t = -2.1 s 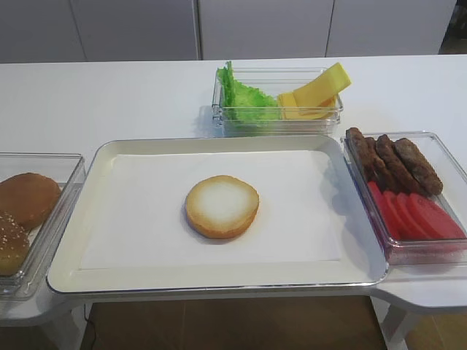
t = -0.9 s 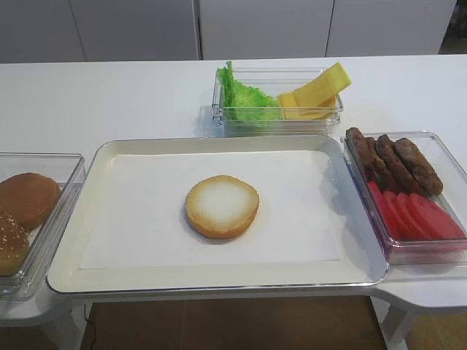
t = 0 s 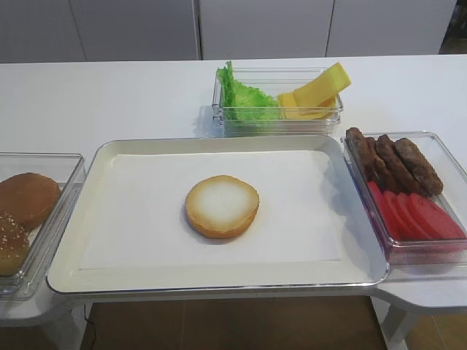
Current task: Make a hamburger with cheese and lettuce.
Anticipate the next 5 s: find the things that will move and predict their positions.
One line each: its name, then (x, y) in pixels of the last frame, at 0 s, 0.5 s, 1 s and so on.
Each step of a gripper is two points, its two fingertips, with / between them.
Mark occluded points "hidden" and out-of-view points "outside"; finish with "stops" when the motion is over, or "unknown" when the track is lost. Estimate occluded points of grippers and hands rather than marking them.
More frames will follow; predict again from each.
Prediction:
green lettuce leaf: (231, 92) (231, 92) (231, 92) (231, 92) (231, 92) (231, 92) (231, 92) (232, 92) (233, 92) (233, 77) (234, 61)
robot's right gripper: outside outside outside outside (340, 29)/(379, 32) (245, 50)/(271, 59) (228, 54)/(251, 65) (231, 72)/(248, 79) (234, 75)/(242, 79) (236, 79)/(237, 80) (235, 47)/(236, 48)

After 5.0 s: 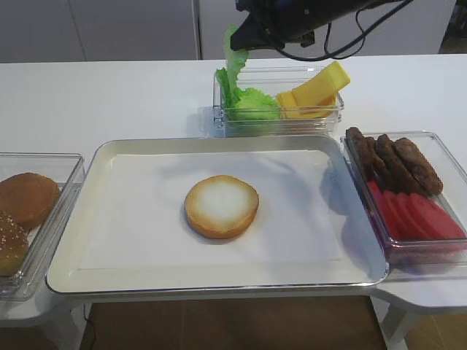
green lettuce leaf: (234, 60) (258, 27) (303, 55) (306, 110) (269, 151) (276, 160) (261, 169) (251, 173) (240, 193) (232, 196) (227, 190)
bottom bun half: (222, 206) (222, 206) (222, 206) (222, 206) (222, 206) (222, 206) (222, 206) (222, 206) (214, 209) (207, 209) (203, 209)
robot's right gripper: (234, 44)/(236, 45) outside (300, 23)/(302, 24) (313, 87)/(315, 88) (268, 123)/(270, 123) (272, 137)/(274, 137) (265, 149)/(267, 149) (247, 153)/(249, 153) (222, 166)/(224, 167) (212, 169)/(214, 170) (213, 159)/(215, 160)

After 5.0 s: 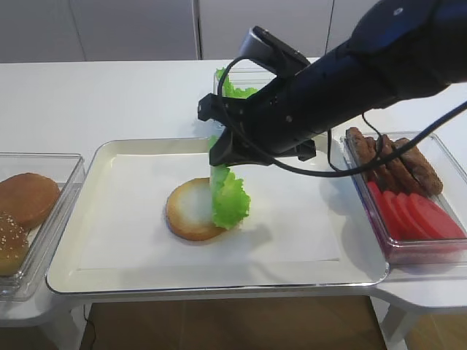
green lettuce leaf: (227, 190) (227, 191) (222, 192) (202, 205) (196, 209) stops
robot's right gripper: (213, 159)/(215, 160) (216, 161)/(218, 162) (211, 162)/(213, 163) (207, 161)/(217, 164) (203, 163)/(232, 171) (269, 167)/(301, 169) (432, 127)/outside outside outside stops

